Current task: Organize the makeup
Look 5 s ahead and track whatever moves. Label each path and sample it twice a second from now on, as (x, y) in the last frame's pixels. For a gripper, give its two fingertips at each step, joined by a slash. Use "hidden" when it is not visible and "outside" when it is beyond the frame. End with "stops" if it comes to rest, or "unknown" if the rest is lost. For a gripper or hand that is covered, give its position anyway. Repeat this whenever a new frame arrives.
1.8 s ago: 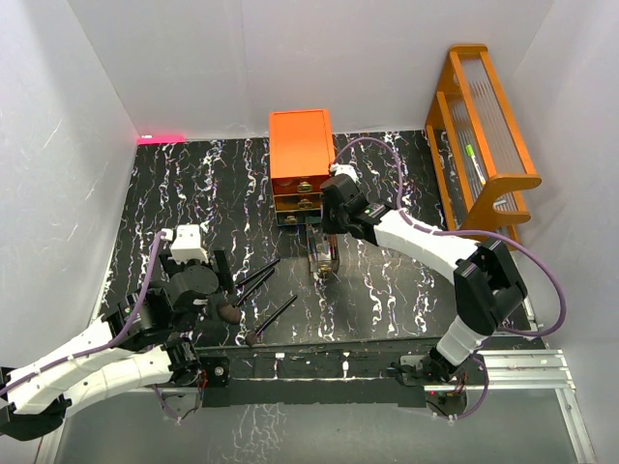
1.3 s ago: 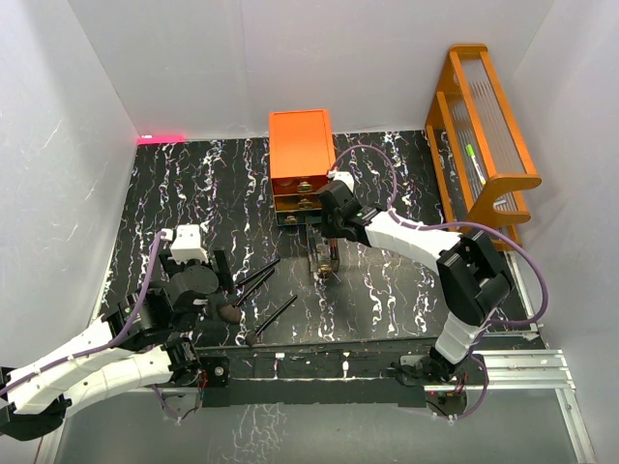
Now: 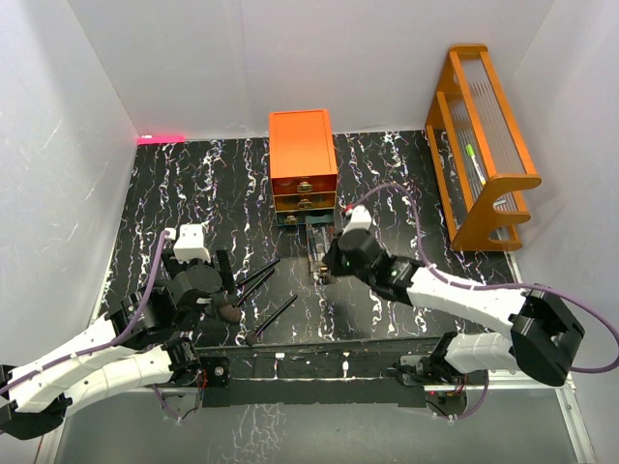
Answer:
clear drawer with cosmetics and gold handle: (322, 248) (322, 248) (322, 240) (319, 222) (317, 206) (317, 201) (316, 196) stops
robot's left gripper: (196, 260)/(227, 259) (196, 260)/(227, 259) (195, 260)/(226, 259) (194, 261)/(226, 260) (194, 262)/(225, 260) (193, 262)/(224, 261) (193, 262)/(224, 261) (192, 262)/(224, 261) (216, 262)/(249, 260) (229, 248)/(265, 244) (176, 252)/(214, 241)
robot's right gripper: (324, 258)/(326, 258) (330, 282)/(332, 282) (333, 269)/(335, 269) (331, 249)/(332, 249) (325, 234)/(327, 234) (323, 228)/(325, 228) (319, 223)/(321, 224) (317, 217)/(319, 217) (340, 215)/(344, 215) (343, 243)/(356, 243) (287, 258)/(310, 254)

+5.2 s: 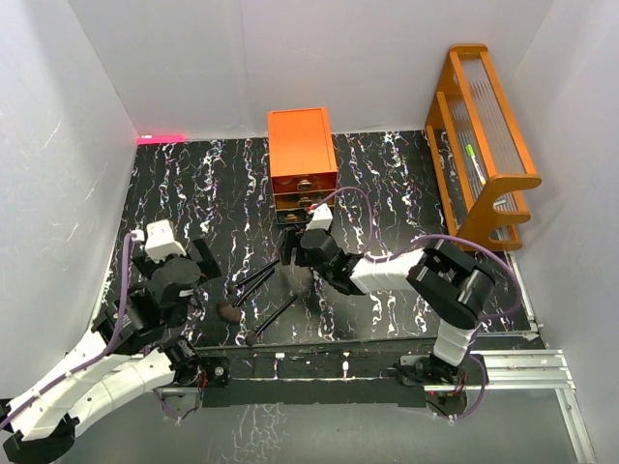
robot's right gripper: (281, 246)/(305, 244) (288, 236)/(313, 234) (287, 222)/(311, 221) (282, 221)/(305, 219) (285, 221)/(307, 220) (286, 221)/(304, 220) (287, 222)/(299, 221) (289, 225)/(309, 223) (282, 217)/(303, 215) (286, 218)/(298, 217) (286, 221)/(298, 220)

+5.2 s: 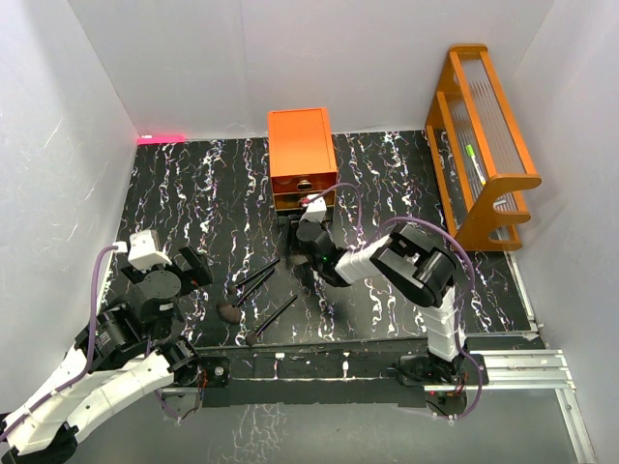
plain clear drawer with gold handle: (290, 201) (291, 218) (291, 231) (292, 236) stops
robot's right gripper: (286, 227)/(299, 225) (289, 246)/(301, 244) (297, 260)/(302, 259) (292, 264)/(309, 260) (283, 254)/(303, 249) (277, 251)/(298, 247) (283, 255)/(304, 253) (283, 255)/(303, 253) (285, 254)/(305, 253) (287, 255)/(301, 254) (289, 260)/(303, 260)

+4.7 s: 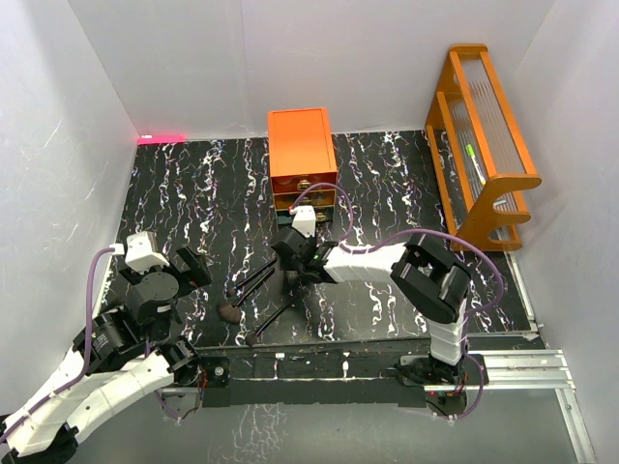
robot's left gripper: (166, 264)/(202, 253) (166, 264)/(202, 253) (166, 264)/(202, 253) (166, 264)/(202, 253) (166, 264)/(202, 253) (184, 261)/(218, 255) (183, 260)/(217, 255) (174, 263)/(208, 255) stops
robot's right gripper: (287, 255)/(301, 254) (289, 264)/(303, 263) (289, 269)/(303, 268) (280, 277)/(302, 273) (271, 287)/(290, 280) (287, 285)/(305, 279) (273, 328)/(290, 324) (253, 332)/(271, 332) (255, 329)/(268, 332) (256, 323)/(270, 327) (259, 324)/(272, 328)

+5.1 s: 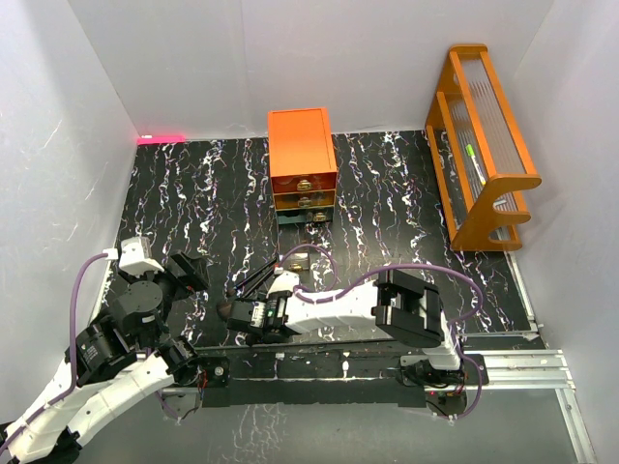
medium black makeup brush: (270, 322) (270, 322) (265, 320) (265, 322) (253, 312) (270, 279) (291, 243) (284, 271) (272, 281) stops
robot's right gripper: (258, 324)/(271, 328) (262, 322)/(271, 325) (259, 322)/(263, 324) (261, 325)/(265, 326) (245, 318)/(250, 317) (289, 238)/(293, 238) (299, 234)/(303, 234) (297, 239)/(299, 238) (291, 292)/(304, 281) (265, 289)/(276, 274) (262, 285)/(270, 271)

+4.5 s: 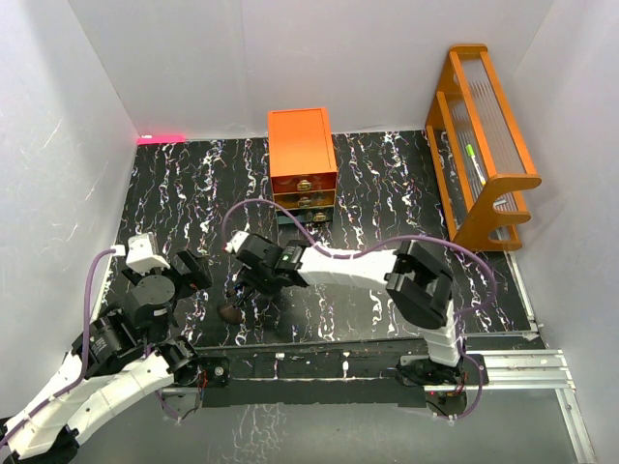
medium black makeup brush: (273, 284) (273, 285) (273, 285) (276, 292) (283, 309) (283, 309) (283, 309) (283, 309) (283, 310) (274, 263) (296, 238)
robot's right gripper: (266, 289)/(276, 275) (262, 285)/(270, 271) (269, 285)/(275, 274) (271, 285)/(274, 281) (274, 311)/(281, 299) (292, 313)/(301, 300) (288, 314)/(297, 301) (288, 319)/(294, 310) (291, 317)/(293, 314) (280, 273)/(282, 271) (304, 238)/(307, 236)

